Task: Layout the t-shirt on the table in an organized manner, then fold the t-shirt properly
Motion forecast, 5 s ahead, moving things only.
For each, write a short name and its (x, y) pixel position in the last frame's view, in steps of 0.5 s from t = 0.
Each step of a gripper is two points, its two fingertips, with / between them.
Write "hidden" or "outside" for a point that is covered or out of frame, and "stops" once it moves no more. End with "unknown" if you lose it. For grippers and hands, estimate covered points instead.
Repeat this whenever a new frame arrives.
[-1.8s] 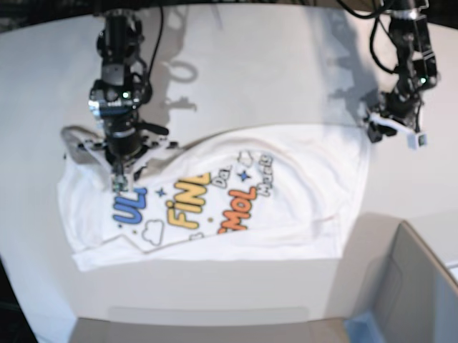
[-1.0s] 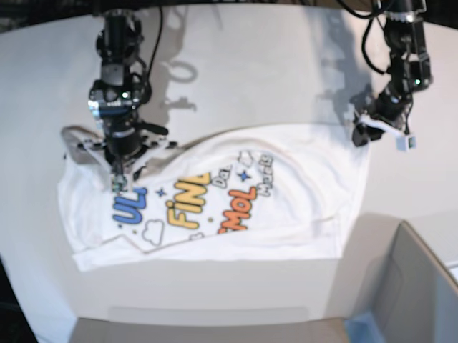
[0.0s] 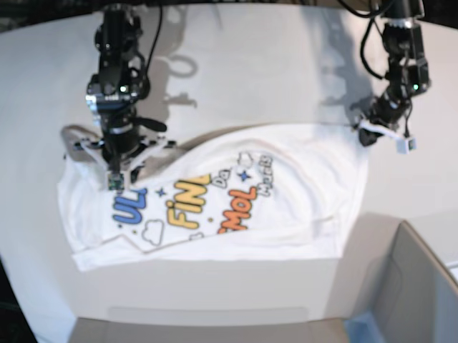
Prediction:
white printed t-shirt: (213, 197) (212, 191) (211, 185) (209, 186) (205, 192) (203, 196) stops
robot's left gripper: (355, 140)/(354, 140) (369, 136)/(368, 136) (384, 125)/(383, 125) (377, 155)/(376, 155) (376, 170)/(376, 171) (364, 189)/(363, 189) (366, 191)/(366, 191) (367, 208)/(366, 208) (360, 196)/(359, 196) (364, 203)/(363, 203) (368, 202)/(360, 205)
robot's right gripper: (127, 178)/(125, 178) (126, 162)/(125, 162) (105, 152)/(104, 151) (103, 161)/(101, 161) (103, 173)/(101, 172) (108, 173)/(106, 173) (108, 182)/(106, 182) (108, 182)/(107, 182) (110, 179)/(109, 178) (110, 184)/(109, 184) (117, 191)/(107, 189)

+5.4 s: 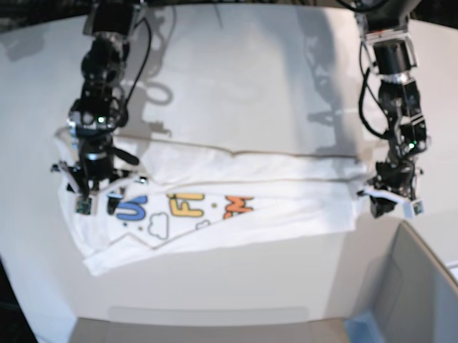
robot's left gripper: (373, 209)/(364, 212) (367, 196)/(357, 197) (363, 190)/(353, 192) (363, 187)/(353, 189) (361, 177)/(351, 179) (359, 176)/(349, 178) (357, 170)/(347, 171) (349, 170)/(337, 172) (349, 166)/(335, 167) stops
robot's right gripper: (107, 211)/(90, 206) (120, 149)/(103, 148) (92, 149)/(77, 147) (72, 171)/(57, 169) (47, 183)/(33, 180) (60, 165)/(44, 164) (42, 150)/(28, 150) (43, 140)/(23, 138) (48, 154)/(28, 152) (56, 147)/(37, 144) (74, 153)/(57, 152)

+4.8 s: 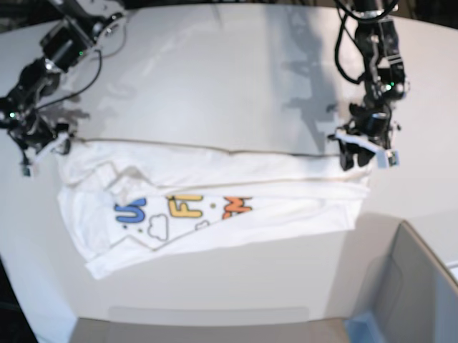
white printed t-shirt: (201, 197) (201, 197) (201, 197) (201, 197) (201, 197) (201, 196) (198, 183) (194, 162) (190, 139) (189, 138) (189, 132)
robot's left gripper: (348, 166)/(334, 167) (345, 166)/(336, 167) (369, 167)/(355, 174) (372, 161)/(359, 168) (349, 170)/(334, 174) (342, 178)/(339, 179) (345, 154)/(342, 154) (347, 121)/(344, 122) (346, 102)/(343, 102) (350, 97)/(344, 97) (350, 84)/(348, 84)
robot's right gripper: (65, 149)/(47, 145) (70, 152)/(66, 152) (70, 149)/(58, 149) (69, 149)/(57, 148) (69, 149)/(57, 148) (64, 148)/(62, 148) (57, 137)/(55, 137) (55, 108)/(53, 108) (40, 89)/(38, 89) (38, 90)/(37, 90) (39, 86)/(37, 86)

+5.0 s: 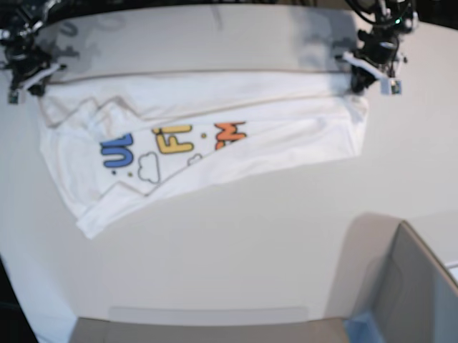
robot's left gripper: (350, 84)/(348, 84) (357, 90)/(342, 88) (357, 100)/(342, 98) (305, 99)/(300, 97) (303, 104)/(301, 103) (289, 100)/(287, 99) (280, 97)/(279, 96) (280, 95)/(279, 94) (280, 93)/(278, 93) (280, 93)/(279, 93) (284, 93)/(282, 92)
robot's right gripper: (39, 86)/(37, 86) (39, 85)/(29, 84) (27, 100)/(16, 98) (67, 107)/(55, 108) (99, 110)/(87, 113) (115, 110)/(104, 114) (118, 147)/(106, 150) (119, 170)/(107, 173) (116, 158)/(104, 162) (94, 131)/(82, 134) (64, 157)/(53, 158)

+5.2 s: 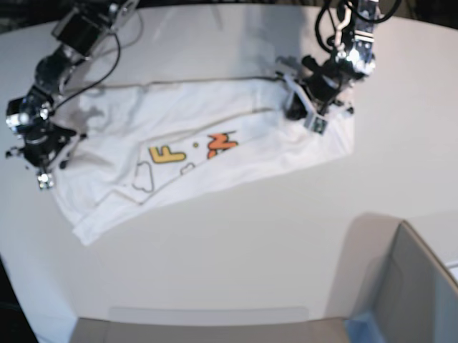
robot's left gripper: (284, 93)/(282, 92) (284, 91)/(282, 91) (284, 90)/(282, 89) (288, 85)/(285, 83) (318, 89)/(309, 84) (361, 116)/(342, 112) (336, 110)/(318, 104) (337, 115)/(319, 109) (327, 110)/(322, 108) (344, 123)/(341, 123) (358, 130)/(348, 129)
robot's right gripper: (59, 164)/(47, 166) (74, 154)/(62, 155) (80, 175)/(69, 176) (85, 168)/(74, 169) (86, 160)/(75, 161) stops

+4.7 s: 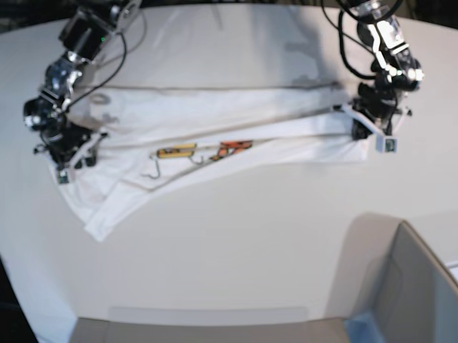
robot's left gripper: (357, 131)/(354, 131) (359, 131)/(343, 128) (342, 135)/(326, 131) (334, 139)/(329, 138) (337, 143)/(333, 142) (340, 155)/(336, 154) (294, 142)/(283, 136) (266, 127)/(256, 117) (266, 134)/(256, 124) (280, 142)/(269, 133) (296, 154)/(285, 146)

